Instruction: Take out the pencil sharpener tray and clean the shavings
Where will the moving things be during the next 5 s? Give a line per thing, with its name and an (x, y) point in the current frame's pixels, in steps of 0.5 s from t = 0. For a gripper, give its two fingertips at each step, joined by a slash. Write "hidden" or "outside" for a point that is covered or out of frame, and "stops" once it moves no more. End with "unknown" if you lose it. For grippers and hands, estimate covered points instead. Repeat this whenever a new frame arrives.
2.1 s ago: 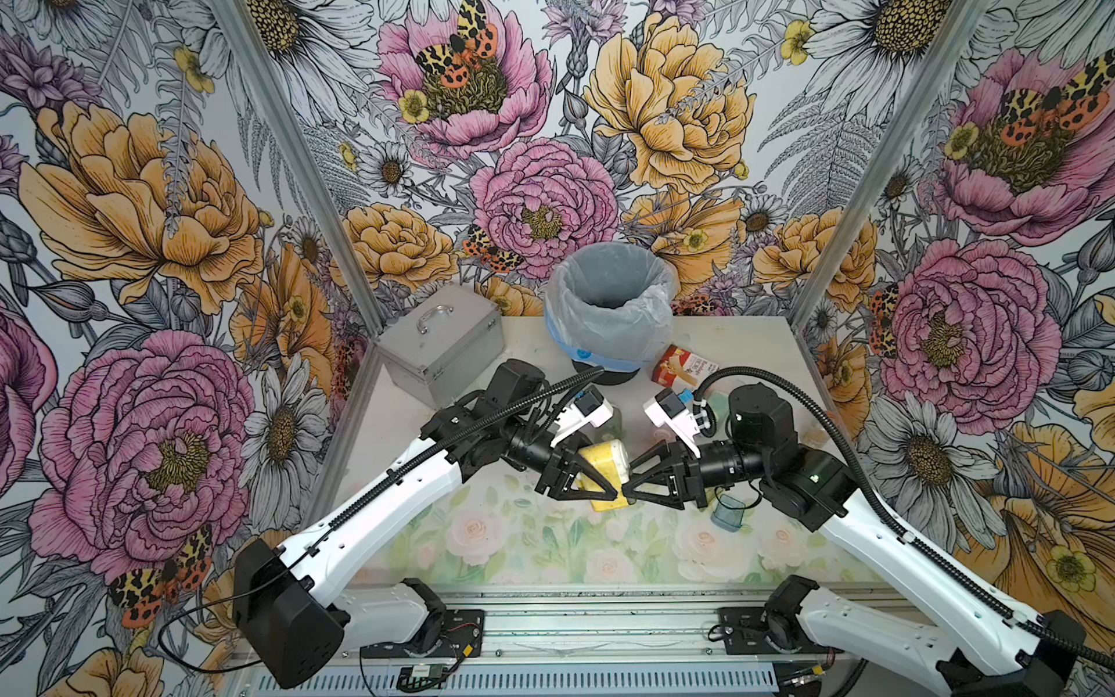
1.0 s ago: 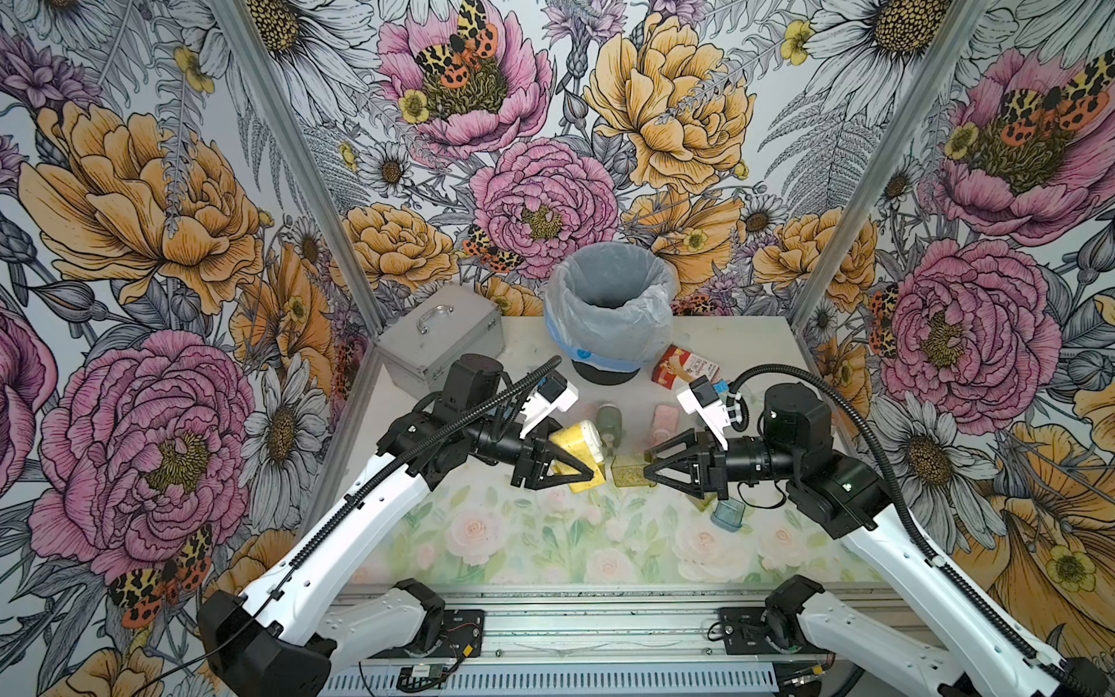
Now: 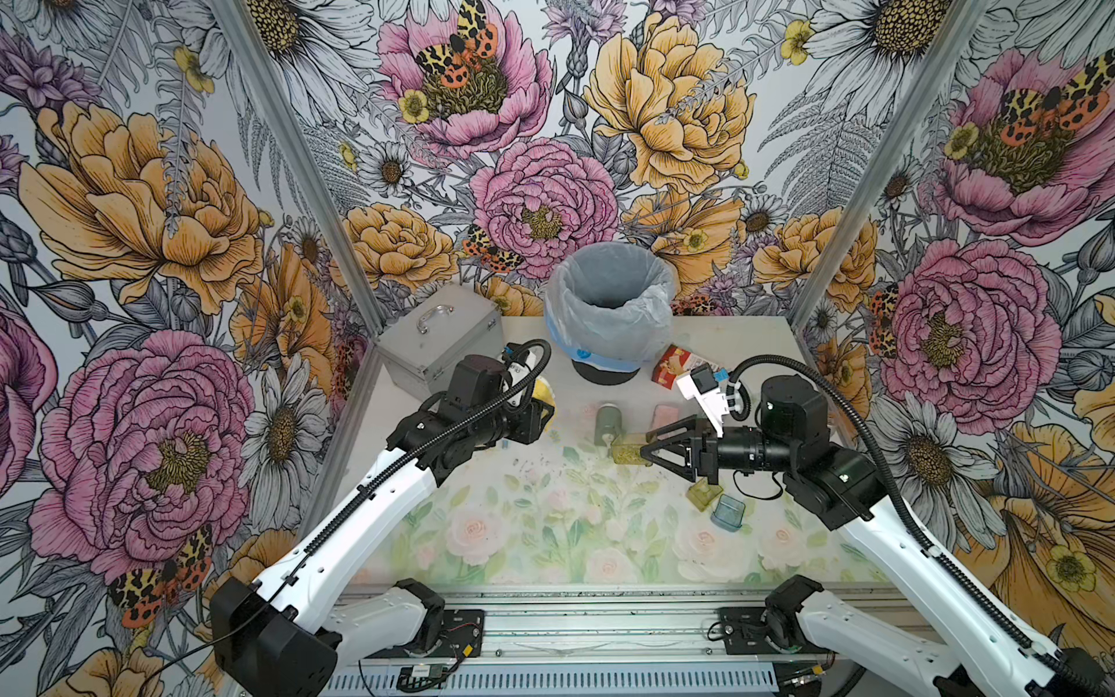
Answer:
translucent yellow tray: (631, 453) (625, 423) (620, 390) (618, 345) (608, 304) (602, 280) (600, 268) (604, 268) (607, 267) (611, 265) (614, 254)
robot's left gripper: (531, 406)/(552, 412) (518, 396)/(540, 398) (516, 397)/(539, 397) (517, 404)/(538, 403) (520, 413)/(540, 412) (518, 424)/(538, 423) (518, 426)/(542, 423) (520, 425)/(546, 423) (518, 418)/(546, 416) (506, 411)/(547, 408) (497, 419)/(544, 415)
robot's right gripper: (642, 451)/(647, 439) (638, 422)/(645, 411) (630, 390)/(639, 382) (629, 342)/(639, 337) (617, 300)/(628, 300) (610, 272)/(620, 276) (608, 259)/(618, 265) (609, 257)/(618, 268) (613, 254)/(620, 269) (620, 251)/(624, 271) (624, 239)/(623, 261)

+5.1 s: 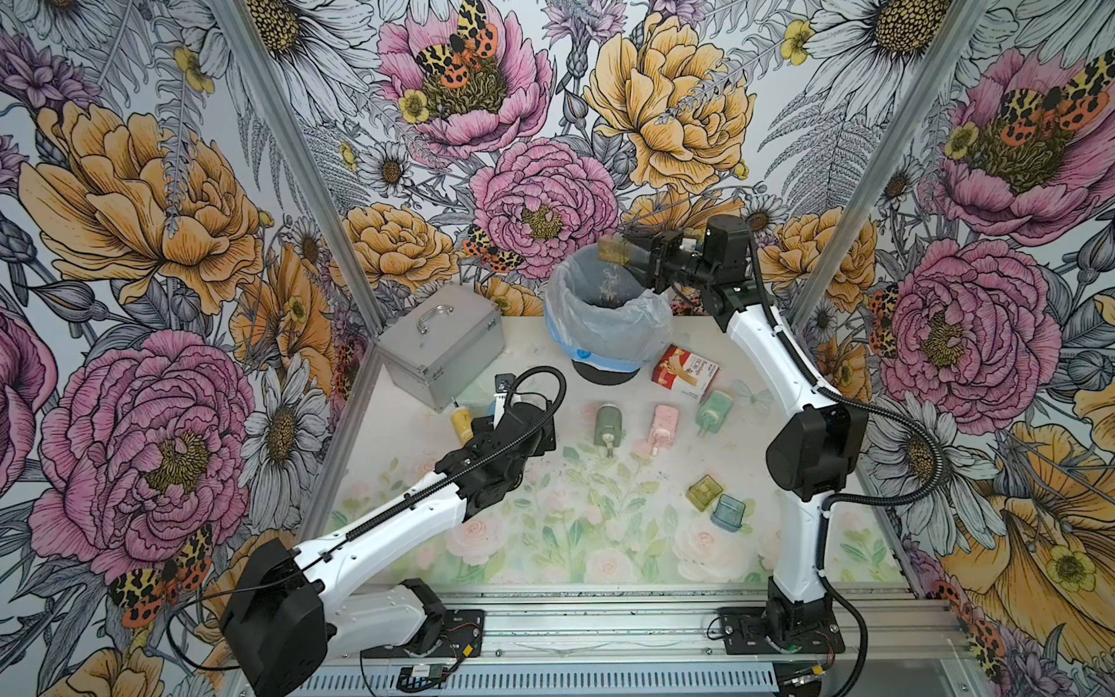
translucent yellow tray: (615, 251) (613, 252) (615, 255) (617, 294) (618, 288) (618, 285) (618, 287) (623, 296) (636, 315) (657, 341) (685, 380)
robot's left gripper: (496, 418)/(544, 415) (493, 428)/(544, 426) (494, 432)/(546, 430) (496, 433)/(548, 431) (496, 433)/(549, 432) (504, 420)/(556, 422) (522, 419)/(571, 426) (527, 420)/(574, 429) (529, 423)/(574, 431) (537, 424)/(581, 433) (554, 418)/(596, 428)
robot's right gripper: (624, 237)/(621, 259) (614, 235)/(605, 257) (627, 244)/(617, 266) (628, 283)/(623, 304) (625, 271)/(624, 294) (632, 266)/(636, 287) (632, 270)/(641, 285) (627, 289)/(641, 298) (637, 308)/(652, 314) (656, 334)/(673, 338) (677, 373)/(695, 376)

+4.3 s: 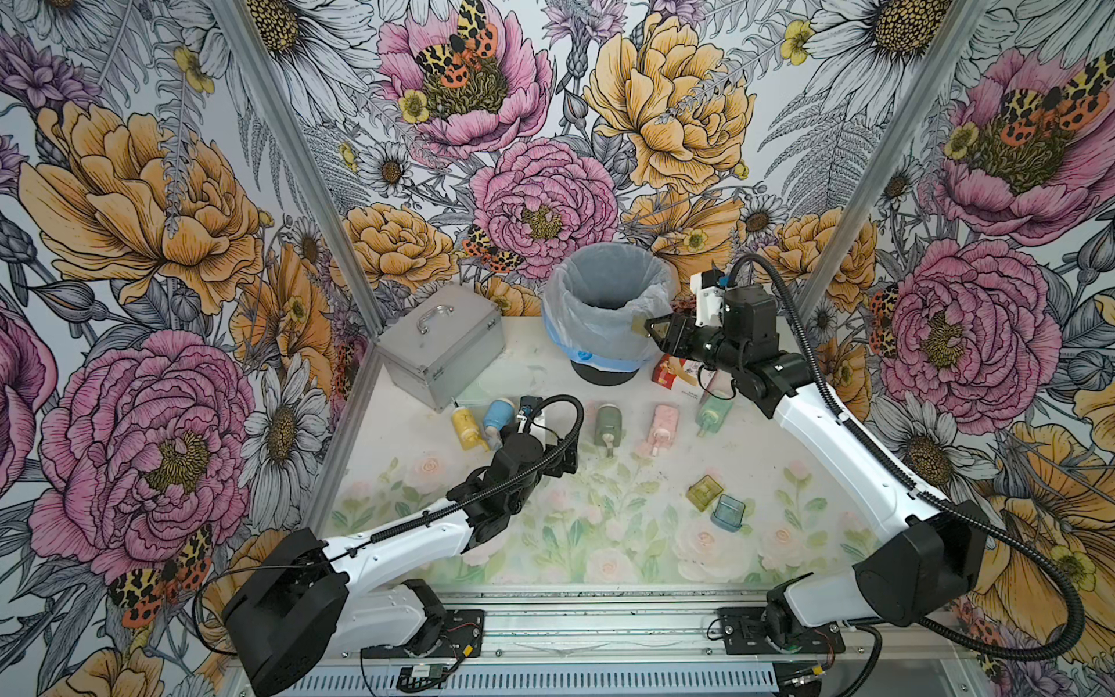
translucent yellow tray: (646, 326) (674, 364) (701, 403) (728, 441) hidden hidden hidden hidden hidden hidden (756, 521)
robot's left gripper: (533, 422)/(577, 430) (548, 420)/(591, 430) (563, 412)/(605, 422) (581, 408)/(621, 420) (594, 411)/(633, 422) (602, 417)/(641, 427) (598, 417)/(638, 425) (586, 420)/(627, 427) stops
robot's right gripper: (648, 323)/(664, 327) (671, 352)/(689, 355) (693, 397)/(713, 401) (726, 436)/(747, 444) (741, 466)/(762, 478) (753, 485)/(774, 500) (753, 506)/(773, 522) (752, 507)/(772, 522) (744, 507)/(771, 528) (745, 500)/(771, 521) (752, 485)/(777, 504)

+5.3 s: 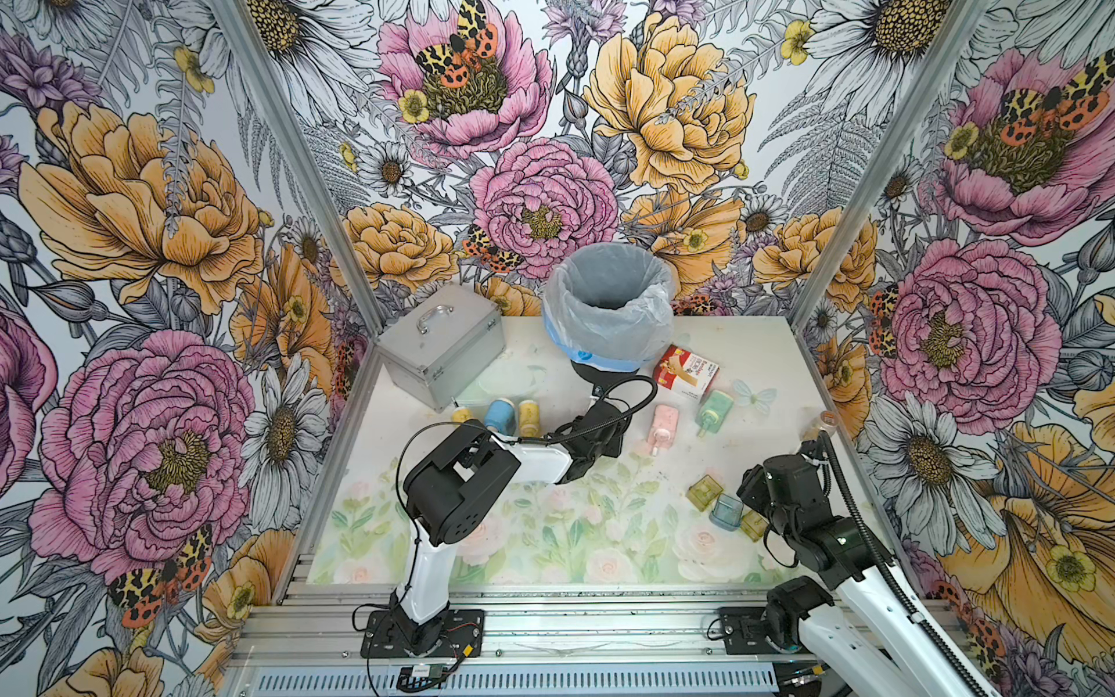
sage green pencil sharpener: hidden hidden (611, 441) (615, 452) (622, 462) (621, 458) (608, 459) (605, 469) stops
robot's left gripper: (595, 424)/(619, 428) (592, 426)/(616, 432) (597, 429)/(620, 440) (608, 444)/(627, 458) (617, 465)/(632, 479) (619, 453)/(628, 470) (610, 454)/(613, 474) (609, 467)/(610, 485) stops
robot's right gripper: (746, 474)/(773, 491) (718, 460)/(747, 472) (698, 447)/(729, 456) (676, 445)/(703, 448) (668, 447)/(688, 446) (664, 452)/(674, 445) (656, 472)/(658, 452) (648, 486)/(644, 461) (635, 491)/(631, 469) (626, 495)/(621, 475) (625, 492)/(623, 475)

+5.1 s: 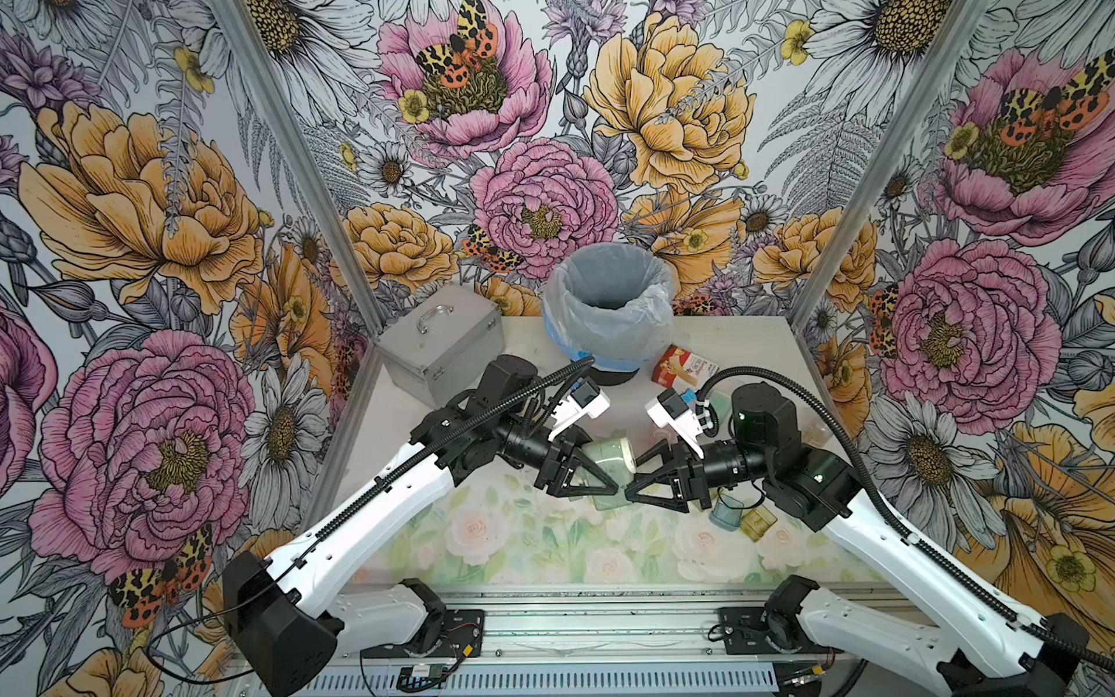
sage green pencil sharpener: (608, 472) (610, 472) (604, 471) (603, 472) (605, 475) (606, 476) (594, 470) (567, 452) (544, 431) (527, 421) (516, 416)
translucent grey tray: (617, 488) (618, 488) (617, 484) (615, 486) (615, 488) (615, 490) (615, 483) (630, 464) (629, 420) (612, 365) (597, 312)
robot's left gripper: (615, 472)/(615, 489) (616, 470)/(616, 488) (611, 469)/(611, 487) (609, 473)/(610, 490) (612, 476)/(613, 494) (612, 474)/(614, 492) (601, 468)/(603, 486) (572, 452)/(577, 467) (546, 426)/(562, 441) (527, 423)/(548, 435) (507, 414)/(532, 422)
robot's right gripper: (626, 492)/(623, 475) (629, 489)/(627, 471) (634, 485)/(633, 468) (632, 488)/(631, 471) (628, 491)/(627, 470) (626, 492)/(625, 473) (628, 484)/(628, 467) (639, 469)/(641, 452) (634, 428)/(640, 413) (615, 363)/(625, 353) (601, 307)/(612, 304)

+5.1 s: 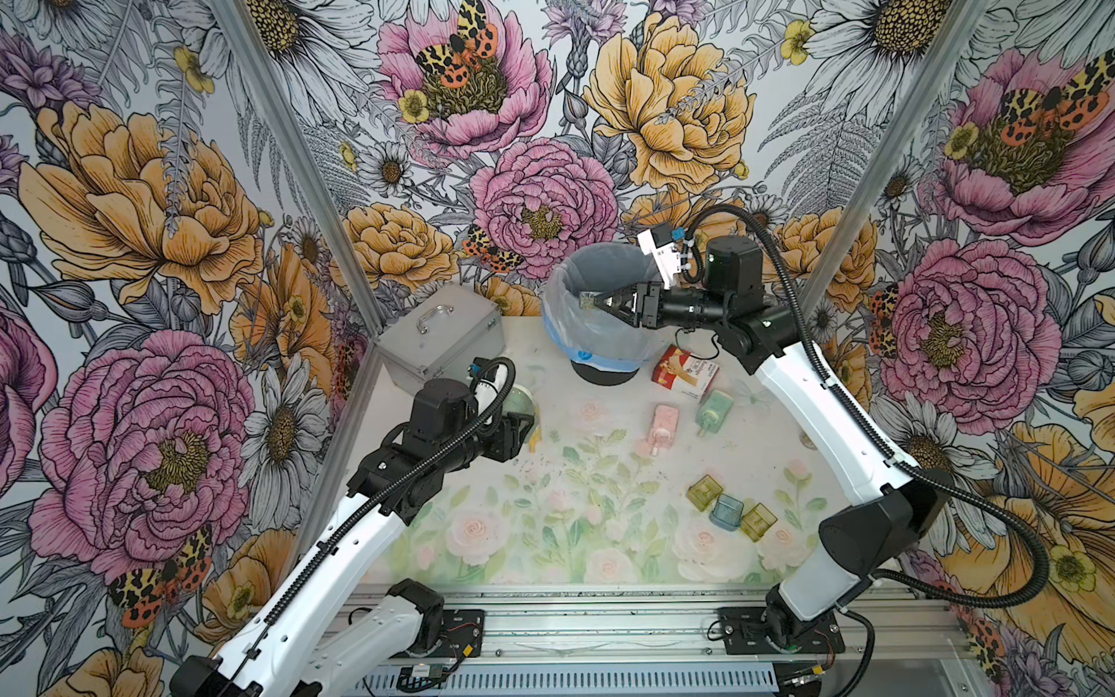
sage green pencil sharpener: (514, 415) (510, 410) (520, 408) (538, 409) (552, 408) (566, 409) (573, 411) hidden hidden hidden hidden
translucent grey tray: (594, 301) (597, 278) (602, 262) (609, 254) (613, 264) (616, 274) (617, 278) (623, 275) (628, 282) stops
robot's left gripper: (506, 414)/(532, 421) (499, 411)/(528, 415) (512, 408)/(541, 411) (525, 408)/(554, 411) (536, 404)/(565, 408) (553, 403)/(582, 407) (559, 405)/(587, 408) (562, 409)/(588, 412) (558, 411)/(583, 413) (554, 411)/(579, 412) (547, 421)/(572, 422)
robot's right gripper: (597, 300)/(608, 299) (590, 276)/(602, 283) (596, 255)/(605, 269) (610, 239)/(615, 261) (610, 246)/(613, 271) (611, 264)/(612, 289) (614, 260)/(611, 286) (623, 255)/(619, 281) (629, 272)/(628, 298) stops

